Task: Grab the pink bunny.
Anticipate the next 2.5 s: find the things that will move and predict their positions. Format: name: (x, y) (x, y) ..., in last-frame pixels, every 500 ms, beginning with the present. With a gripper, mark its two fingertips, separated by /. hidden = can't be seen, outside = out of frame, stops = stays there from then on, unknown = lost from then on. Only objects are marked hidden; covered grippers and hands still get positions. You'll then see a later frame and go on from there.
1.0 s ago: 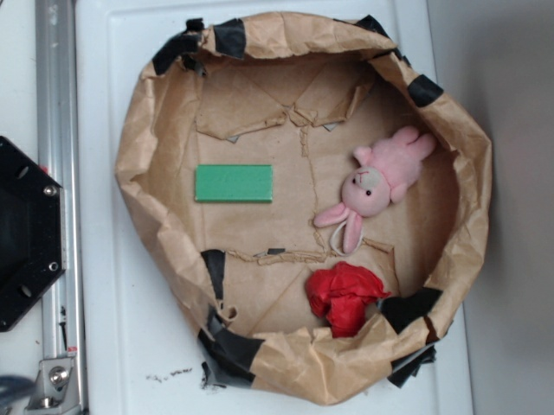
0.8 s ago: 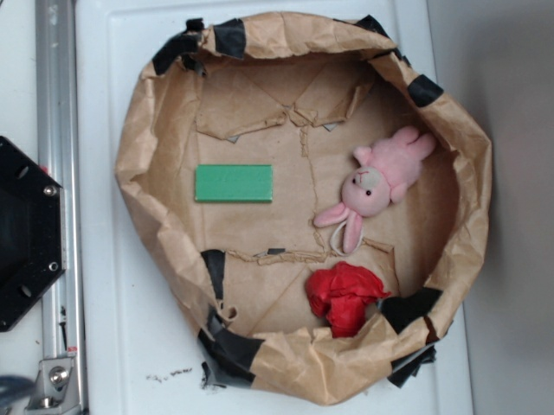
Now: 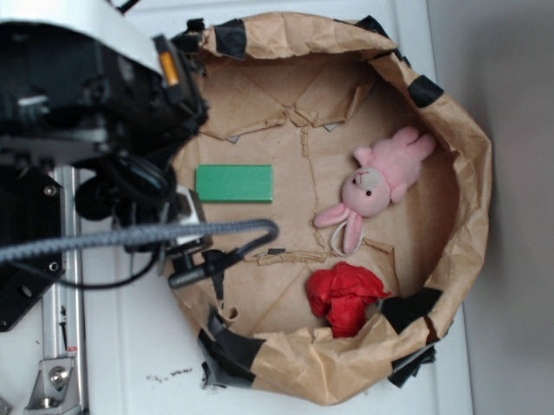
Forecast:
pink plush bunny: (380, 180) (380, 180) (380, 180) (397, 180) (390, 178) (379, 176)
robot's right gripper: (161, 113)/(192, 217) (164, 111)/(195, 214) (302, 124)/(336, 199) (394, 159)/(428, 226) (403, 163)/(426, 222) (342, 137)/(353, 215)

